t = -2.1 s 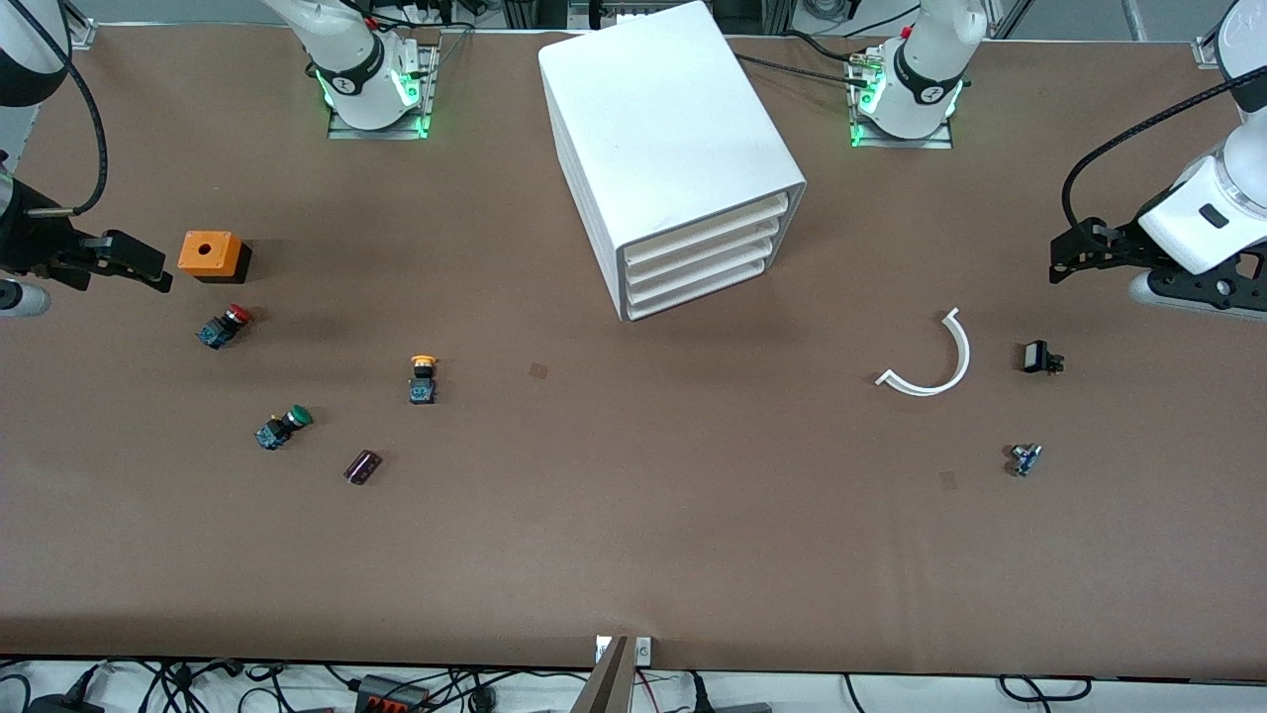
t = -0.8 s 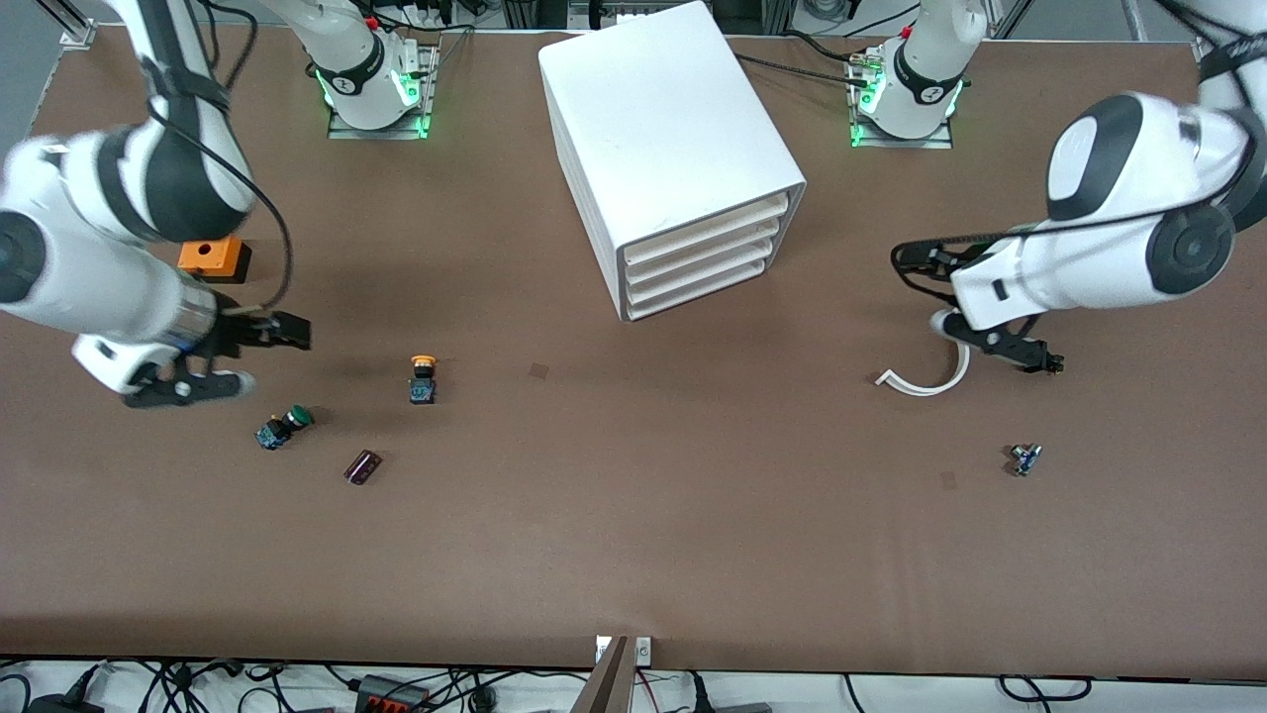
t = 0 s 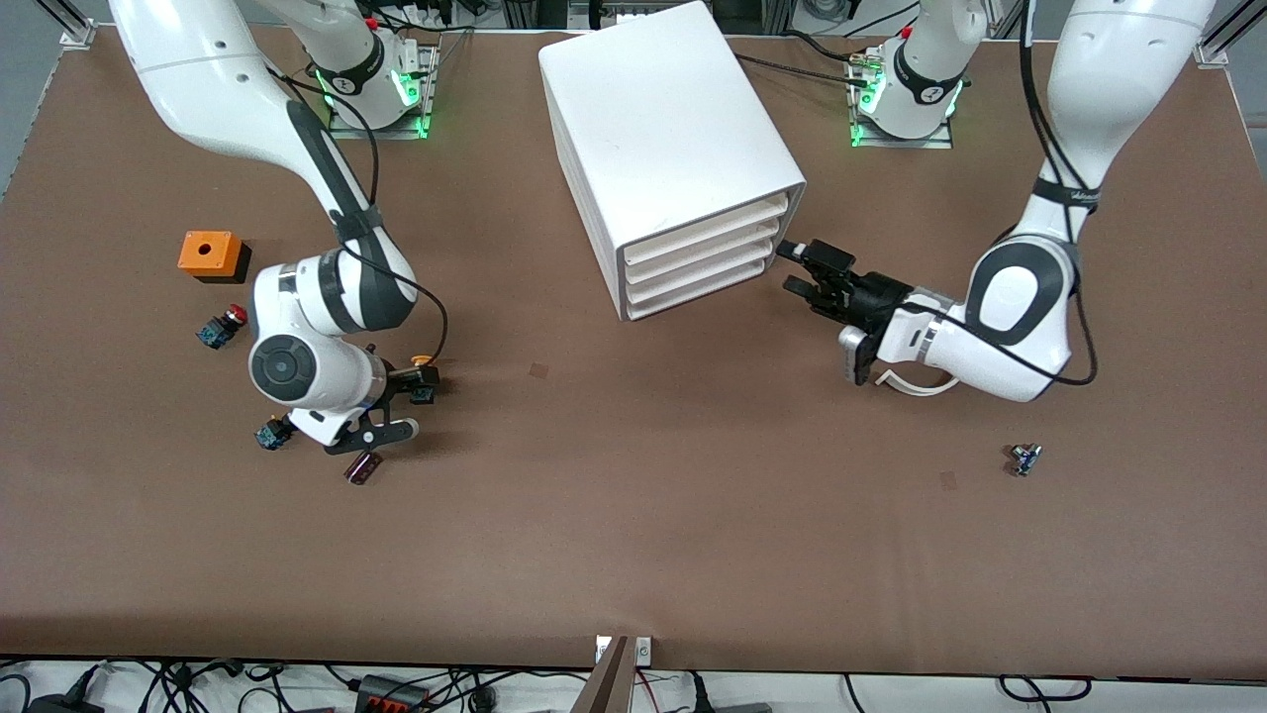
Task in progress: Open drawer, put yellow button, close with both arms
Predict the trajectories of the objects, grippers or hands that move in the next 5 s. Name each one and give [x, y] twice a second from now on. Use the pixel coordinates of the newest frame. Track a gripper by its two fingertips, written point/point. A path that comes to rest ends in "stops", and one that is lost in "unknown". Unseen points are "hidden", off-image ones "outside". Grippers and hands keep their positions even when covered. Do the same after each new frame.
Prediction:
yellow push button: [422, 378] [422, 378] [422, 378] [411, 397] [410, 403] [483, 374] [601, 326] [679, 289] [698, 285] [717, 281] [719, 283]
white drawer: [681, 166] [681, 166] [681, 166] [681, 166] [693, 199] [708, 234] [713, 246] stops
robot's left gripper: [777, 247]/[784, 280] [736, 228]/[734, 250] [726, 218]/[723, 232] [722, 218]/[720, 223] [733, 243]/[732, 247] [754, 295]/[753, 299] [772, 310]/[772, 321] [825, 302]/[850, 314] [874, 337]/[925, 334] [866, 370]/[925, 355] [874, 371]/[934, 357]
robot's right gripper: [372, 394]/[424, 383] [386, 388]/[436, 377] [399, 384]/[428, 377] [398, 401]/[421, 396] [400, 417]/[427, 409] [463, 384]/[491, 371] [576, 338]/[605, 323] [682, 282]/[709, 269] [691, 287]/[717, 275] [696, 287]/[720, 276] [695, 287]/[728, 272]

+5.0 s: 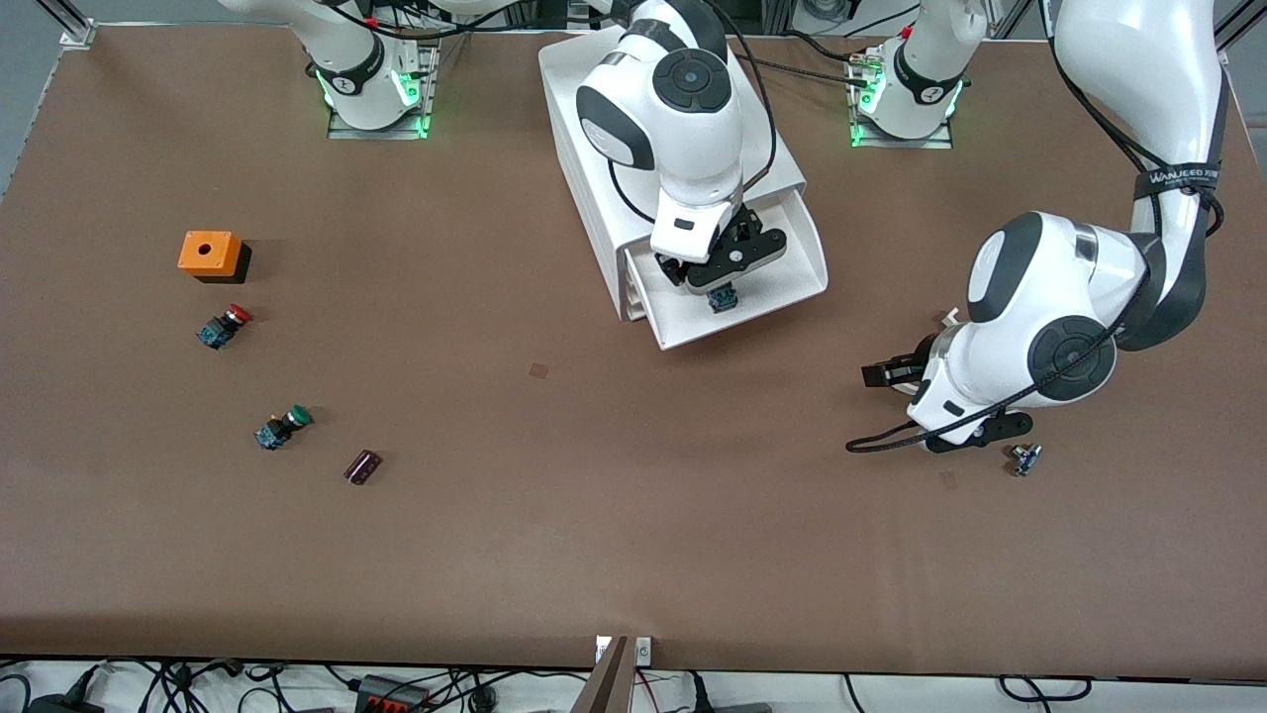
yellow push button: [719, 283] [717, 281] [717, 281] [711, 271] [699, 231] [689, 214] stops
white drawer: [713, 246] [713, 246] [713, 246] [707, 234] [693, 194] [683, 171] stops
robot's left gripper: [874, 371]/[934, 357] [862, 366]/[924, 354] [769, 361]/[826, 349] [720, 322]/[776, 311] [705, 280]/[761, 272] [692, 259]/[747, 251] [696, 258]/[751, 248] [807, 314]/[868, 305] [964, 341]/[1035, 349] [1069, 304]/[1149, 314] [1068, 287]/[1150, 289]
robot's right gripper: [695, 287]/[728, 272] [662, 292]/[727, 273] [476, 363]/[549, 364] [285, 412]/[357, 417] [207, 402]/[277, 414] [97, 355]/[171, 368] [40, 316]/[117, 327] [59, 307]/[135, 314] [63, 287]/[139, 293] stops

